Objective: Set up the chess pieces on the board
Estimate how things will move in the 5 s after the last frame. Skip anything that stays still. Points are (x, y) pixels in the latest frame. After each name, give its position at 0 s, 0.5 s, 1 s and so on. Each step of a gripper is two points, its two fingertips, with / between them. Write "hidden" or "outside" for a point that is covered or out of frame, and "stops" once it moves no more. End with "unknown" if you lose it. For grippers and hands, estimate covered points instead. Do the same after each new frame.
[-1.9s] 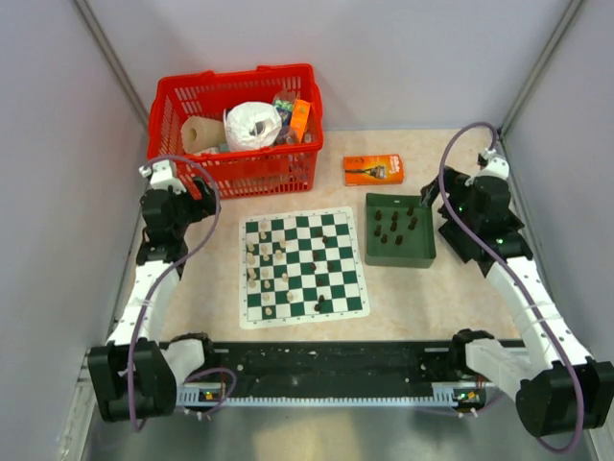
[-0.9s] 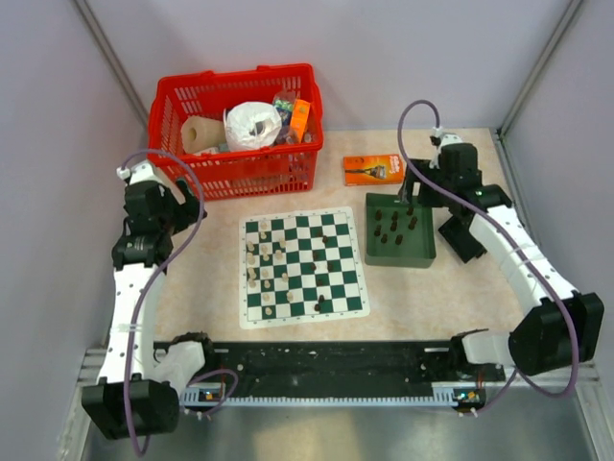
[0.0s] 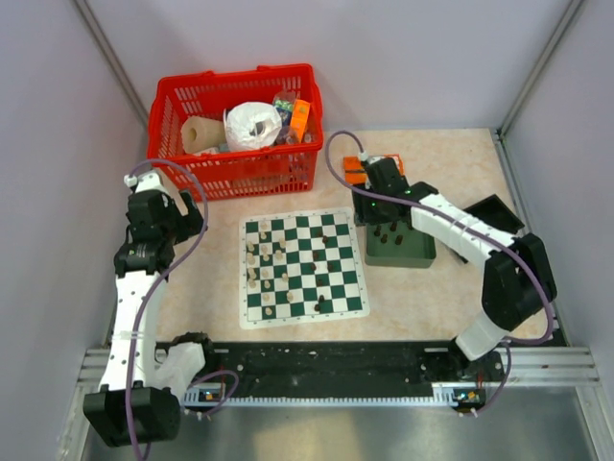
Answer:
black chess pawn: (319, 232) (319, 232) (319, 232) (319, 232) (319, 232) (319, 232) (321, 230) (324, 226) (327, 220) stops
robot's right gripper: (357, 220)/(373, 217) (319, 224)/(331, 220) (312, 228)/(321, 225) (312, 228)/(320, 226) (313, 230)/(321, 228) (315, 231)/(321, 229) (319, 228)/(322, 228) (325, 217)/(328, 216) stops

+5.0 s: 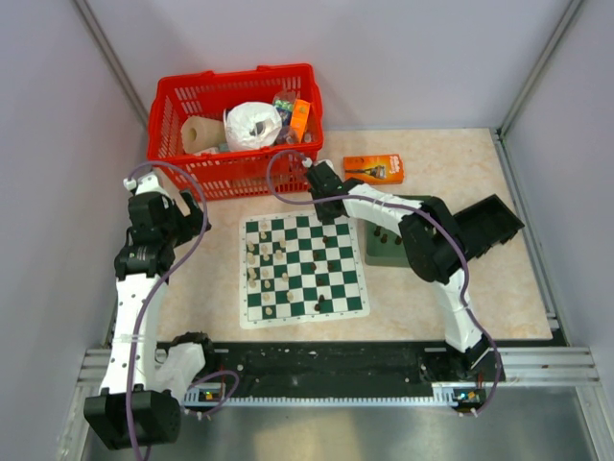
robot's right gripper: (325, 216)/(327, 215) (325, 215)/(328, 214) (326, 214)/(330, 213) (323, 216)/(331, 213) (321, 209)/(334, 206) (320, 232)/(330, 229) (324, 237)/(329, 236) (325, 229)/(328, 228) (326, 227)/(329, 227) (325, 228)/(331, 226) (321, 221)/(330, 219)

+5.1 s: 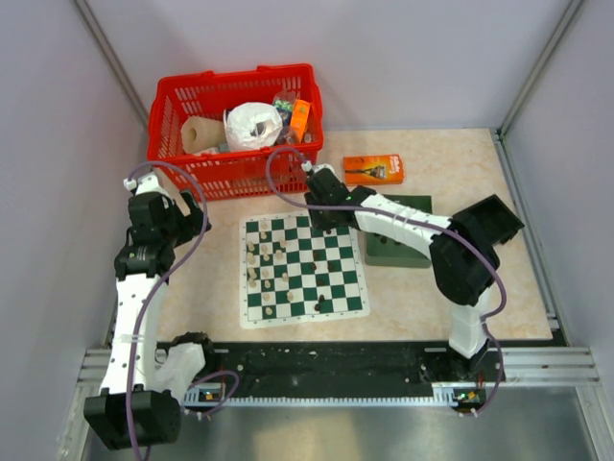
black chess pawn: (316, 255) (316, 255) (316, 255) (316, 255) (316, 255) (316, 255) (318, 252) (331, 240) stops
robot's left gripper: (173, 232)/(205, 216) (173, 232)/(205, 216) (173, 232)/(205, 216) (173, 232)/(205, 216) (173, 232)/(205, 216) (174, 232)/(206, 216) (179, 231)/(209, 213) (183, 234)/(212, 215) stops
robot's right gripper: (314, 226)/(323, 223) (308, 246)/(317, 244) (310, 249)/(317, 247) (310, 250)/(318, 248) (311, 251)/(318, 249) (314, 255)/(319, 253) (318, 251)/(321, 250) (333, 237)/(336, 236) (332, 237)/(336, 236) (330, 239)/(334, 238) (326, 240)/(334, 238)

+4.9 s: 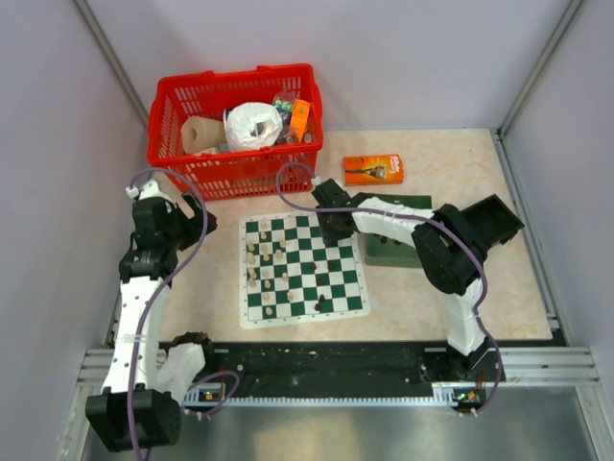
black chess pawn: (313, 265) (313, 265) (313, 265) (313, 265) (316, 260) (329, 253) (333, 252) (333, 253) (333, 253) (333, 254) hidden
robot's right gripper: (327, 240)/(334, 238) (329, 233)/(339, 230) (308, 262)/(318, 258) (309, 265)/(316, 262) (314, 261)/(317, 260) (331, 246)/(334, 245) (333, 248)/(336, 247) (332, 250)/(336, 249) (330, 249)/(338, 247) (323, 256)/(333, 252) (324, 263)/(334, 260)

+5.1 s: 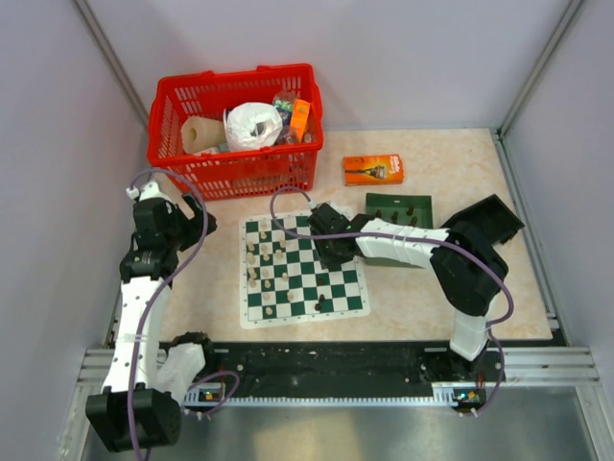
robot's right gripper: (325, 264)/(334, 261) (326, 265)/(333, 263) (330, 264)/(334, 263) (332, 264)/(336, 263) (333, 264)/(336, 263) (333, 264)/(336, 263) (333, 264)/(338, 262) (328, 252)/(337, 249) (316, 265)/(325, 261) (314, 276)/(323, 272) (315, 279)/(323, 276)

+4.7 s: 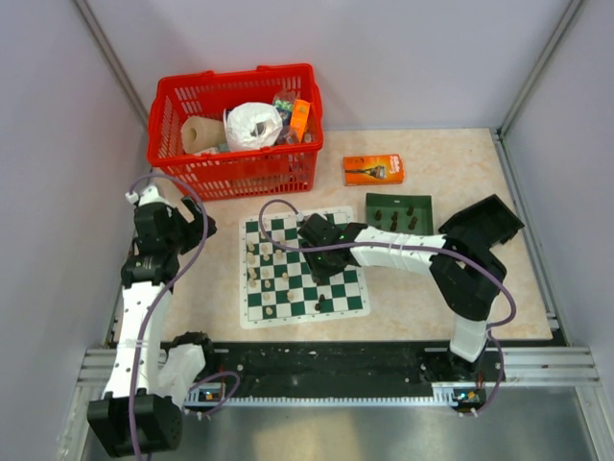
black chess pawn: (320, 281) (320, 281) (320, 281) (329, 280) (336, 279) (336, 279) (336, 279) (336, 279) (336, 279) hidden hidden
robot's right gripper: (314, 278)/(323, 275) (316, 279)/(323, 276) (319, 279)/(321, 278) (327, 275)/(329, 274) (336, 277)/(338, 276) (337, 274)/(339, 273) (336, 275)/(338, 274) (334, 274)/(340, 272) (318, 282)/(327, 278) (315, 291)/(324, 288) (317, 294)/(325, 291)

